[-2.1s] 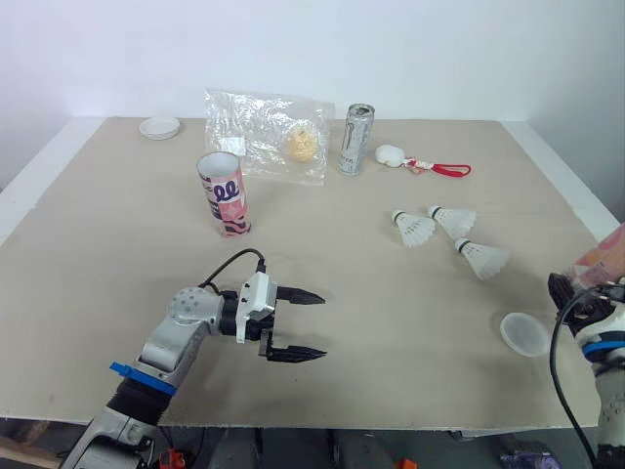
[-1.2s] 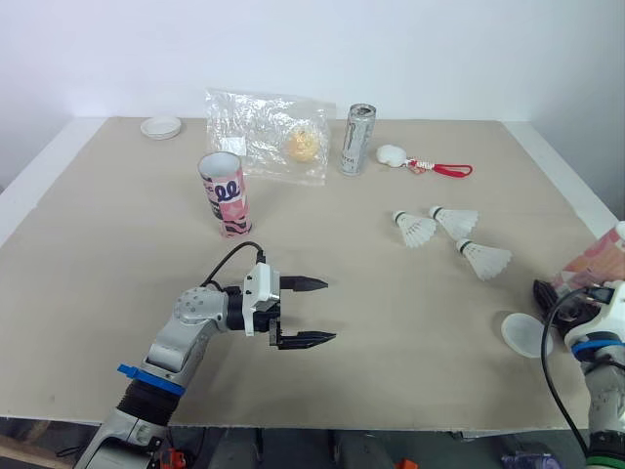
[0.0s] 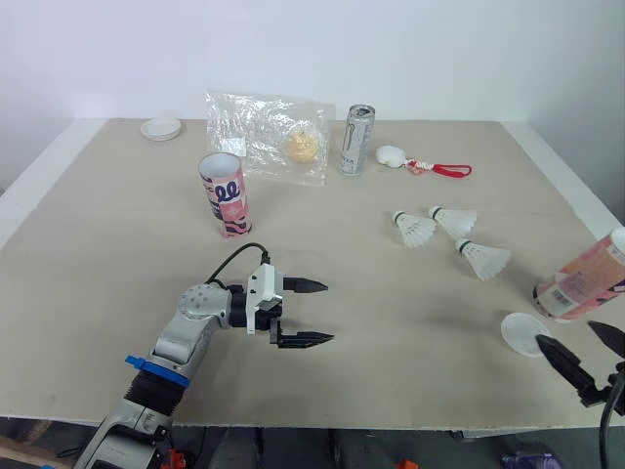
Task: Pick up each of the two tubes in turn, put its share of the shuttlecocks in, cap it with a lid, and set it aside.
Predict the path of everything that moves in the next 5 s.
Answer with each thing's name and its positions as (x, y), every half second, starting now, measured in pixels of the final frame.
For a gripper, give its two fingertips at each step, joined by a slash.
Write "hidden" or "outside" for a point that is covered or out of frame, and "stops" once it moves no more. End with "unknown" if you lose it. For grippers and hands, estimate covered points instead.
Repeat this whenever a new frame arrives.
pink tube with navy lettering: (226, 195) (226, 195) (226, 195) (226, 194) (228, 192) (231, 189) (231, 187) (236, 191) (289, 234) (327, 260) (332, 258)
left gripper: (328, 287)/(334, 336) (300, 264)/(317, 304) (242, 245)/(275, 263) (209, 231)/(250, 235) (212, 223)/(254, 226) (216, 214)/(257, 217) (218, 209)/(257, 211) (222, 211)/(256, 217) (272, 242)/(286, 263) (306, 267)/(305, 297) (310, 269)/(308, 299)
right gripper: (536, 335)/(588, 321) (373, 313)/(391, 271) (341, 294)/(354, 254) (322, 281)/(333, 242) (322, 279)/(334, 240) (322, 277)/(335, 238) (324, 273)/(338, 235) (335, 269)/(356, 233) (370, 253)/(406, 234) (386, 240)/(429, 234) (388, 233)/(422, 229)

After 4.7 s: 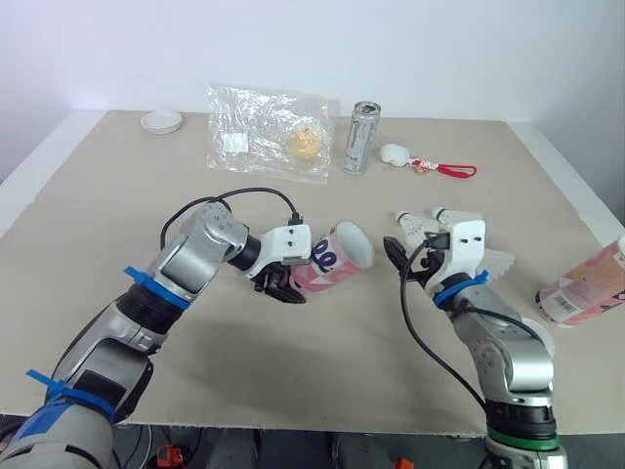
pink tube with navy lettering: (330, 260) (333, 257) (336, 255) (336, 252) (339, 249) stops
white shuttlecock: (415, 228) (415, 225) (414, 223) (418, 197) (380, 220) (363, 234) hidden hidden hidden hidden hidden
white shuttlecock: (484, 259) (484, 259) (484, 259) hidden hidden hidden (484, 259) (490, 261) (494, 262) (490, 241) (467, 170)
left gripper: (308, 271)/(306, 301) (311, 268)/(310, 298) (315, 264)/(314, 295) (316, 263)/(316, 294) (318, 261)/(318, 291) stops
right gripper: (384, 237)/(426, 233) (391, 230)/(419, 226) (399, 222)/(412, 219) (401, 208)/(411, 203) (373, 240)/(383, 222) (387, 252)/(404, 209) (465, 249)/(513, 243) (460, 256)/(505, 251) (461, 260)/(495, 257) (472, 246)/(482, 242) (456, 186)/(469, 180)

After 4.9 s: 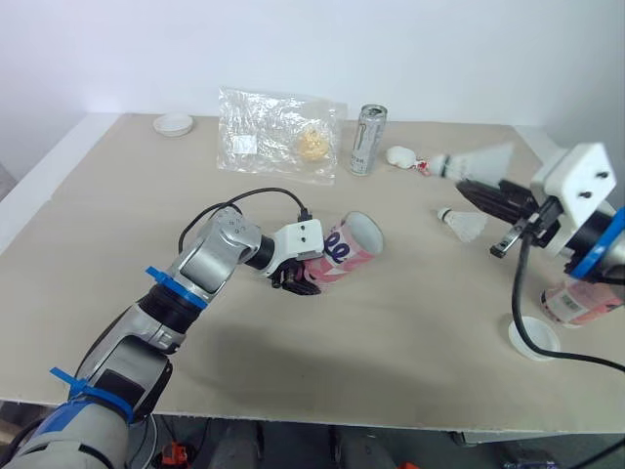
white shuttlecock: (475, 165) (437, 189) (398, 213) (360, 237) (360, 237) (360, 237) (360, 237) (360, 237) (360, 237) hidden hidden
white shuttlecock: (457, 222) (457, 222) (457, 222) (457, 222) (462, 223) (465, 224) (462, 222) (457, 190) (421, 187) (385, 215) (359, 236)
right gripper: (456, 186)/(467, 180) (457, 189)/(480, 180) (457, 193)/(493, 181) (458, 196)/(506, 182) (450, 212)/(491, 203) (444, 225)/(477, 221) (446, 224)/(463, 220) (443, 199)/(453, 195) (414, 206)/(423, 198) (386, 236)/(399, 219) (382, 259)/(388, 193)

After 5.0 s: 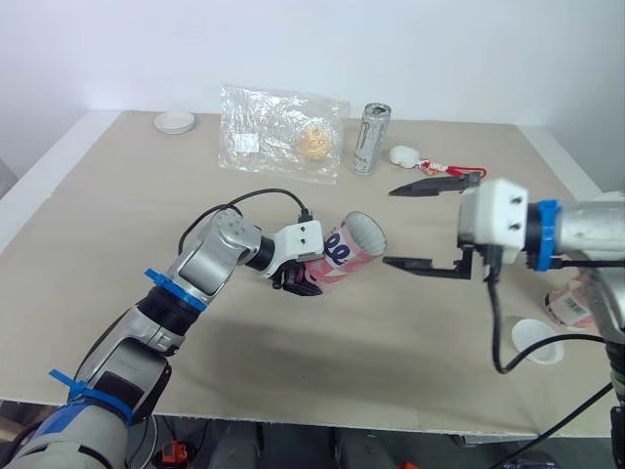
right gripper: (382, 259)/(388, 193) (376, 235)/(379, 211) (361, 240)/(362, 234) (343, 255)/(342, 250) (335, 258)/(333, 253) (332, 259)/(330, 254) (345, 247)/(343, 242) (350, 243)/(348, 238) (342, 251)/(340, 246) (347, 250)/(345, 244) (375, 236)/(374, 230)

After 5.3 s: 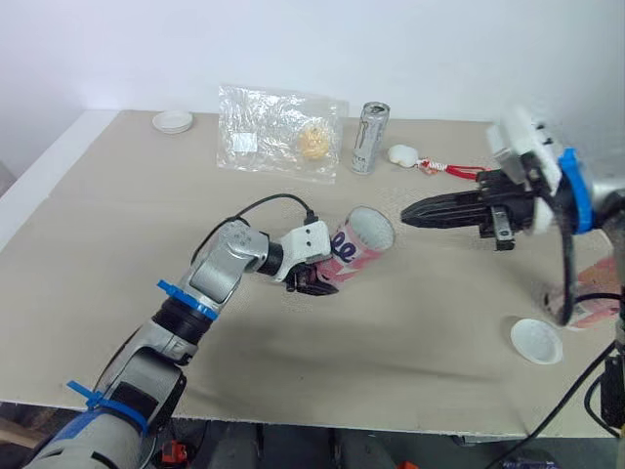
pink tube with navy lettering: (353, 247) (348, 255) (353, 276) (357, 278) (359, 278) (359, 278) (362, 274) (364, 270) stops
white shuttlecock: (364, 235) (349, 237) (356, 261) (361, 263) (363, 264) (364, 264) (366, 259) (369, 255) stops
translucent white lid: (528, 336) (528, 336) (528, 336) (528, 336) (527, 334) (525, 331) (471, 284) (416, 237) (386, 232) (378, 236) (374, 240)
left gripper: (334, 261)/(339, 290) (353, 272)/(365, 299) (355, 287)/(363, 317) (357, 289)/(364, 319) (358, 290)/(365, 320) (358, 290)/(366, 320) (359, 287)/(368, 316) stops
right gripper: (400, 220)/(401, 213) (452, 264)/(454, 259) (486, 341)/(514, 311) (490, 356)/(518, 328) (497, 357)/(517, 338) (507, 348)/(512, 342) (462, 307)/(465, 299) (417, 265)/(418, 257) (394, 258)/(393, 251) (388, 261)/(386, 254) (384, 264)/(382, 257)

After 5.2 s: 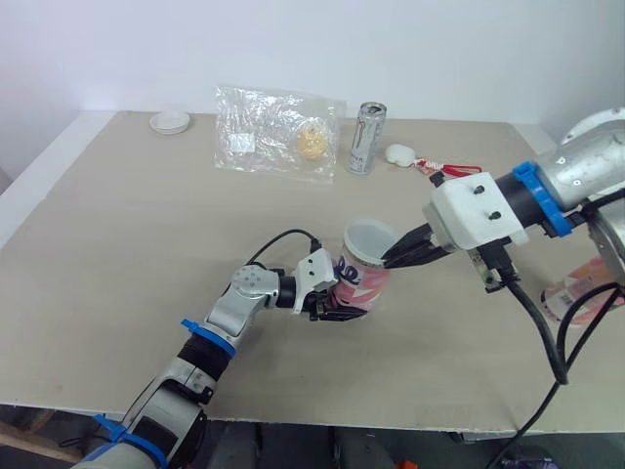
right gripper: (383, 266)/(381, 258) (383, 267)/(381, 259) (384, 268)/(382, 261) (383, 257)/(379, 241) (382, 244)/(376, 216) (372, 242)/(368, 220) (359, 243)/(358, 232) (353, 244)/(354, 238) (353, 247)/(353, 240) (370, 243)/(372, 235) (399, 235)/(404, 224)

